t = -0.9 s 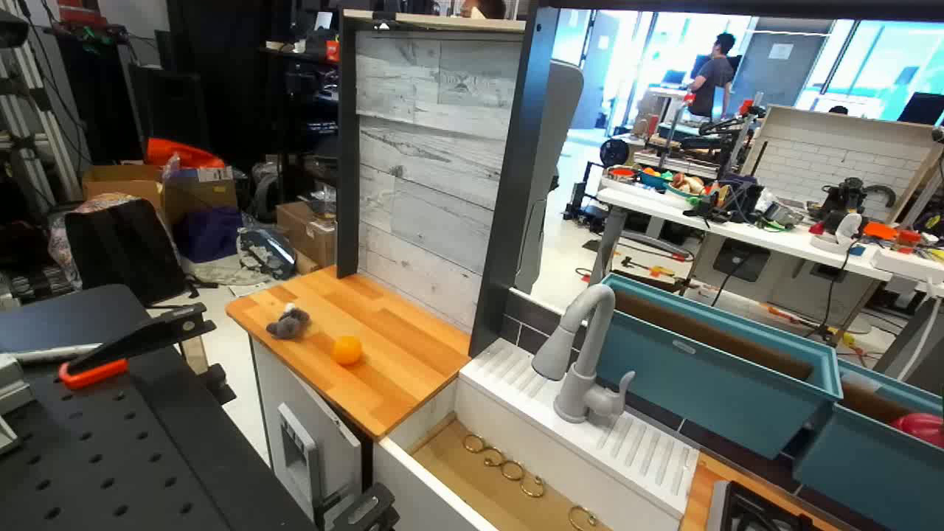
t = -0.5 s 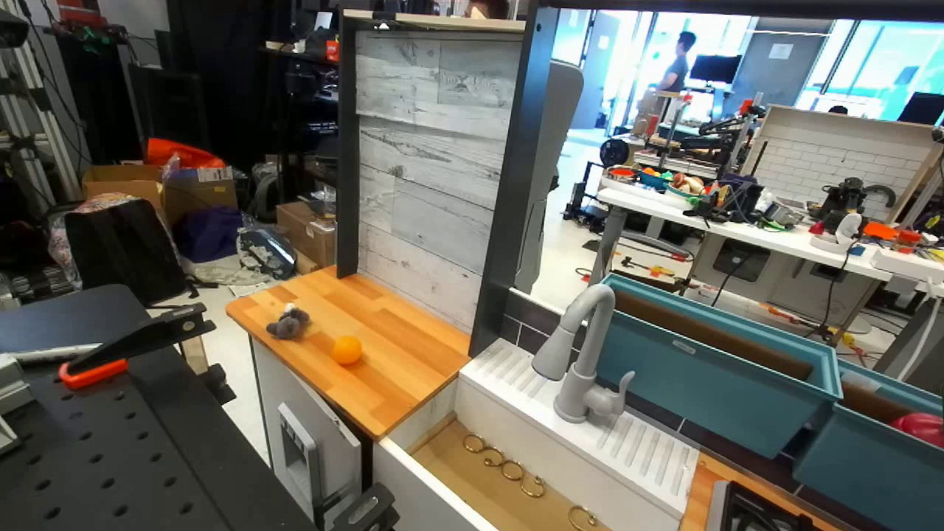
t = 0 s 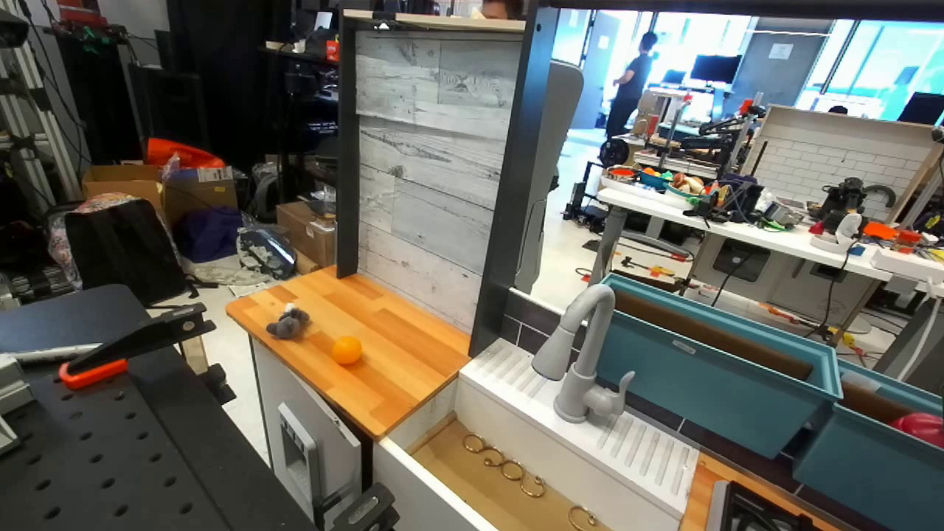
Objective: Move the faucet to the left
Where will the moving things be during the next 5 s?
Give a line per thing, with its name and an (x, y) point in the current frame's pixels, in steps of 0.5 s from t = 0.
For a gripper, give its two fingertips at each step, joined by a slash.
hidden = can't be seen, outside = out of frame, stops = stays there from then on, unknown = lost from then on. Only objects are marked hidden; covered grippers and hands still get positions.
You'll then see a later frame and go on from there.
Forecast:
gray toy faucet: (578, 351) (578, 351) (578, 351) (578, 351) (578, 351) (578, 351) (578, 351) (577, 350) (574, 347) (568, 340) (566, 336)
gripper: outside outside (392, 170)/(321, 152) (515, 273)/(444, 246) (559, 328)/(494, 296) (570, 357)/(511, 320) (578, 374)/(520, 338) (563, 364)/(508, 333) (558, 361)/(503, 331) (534, 336)/(482, 313) (529, 325)/(481, 308)

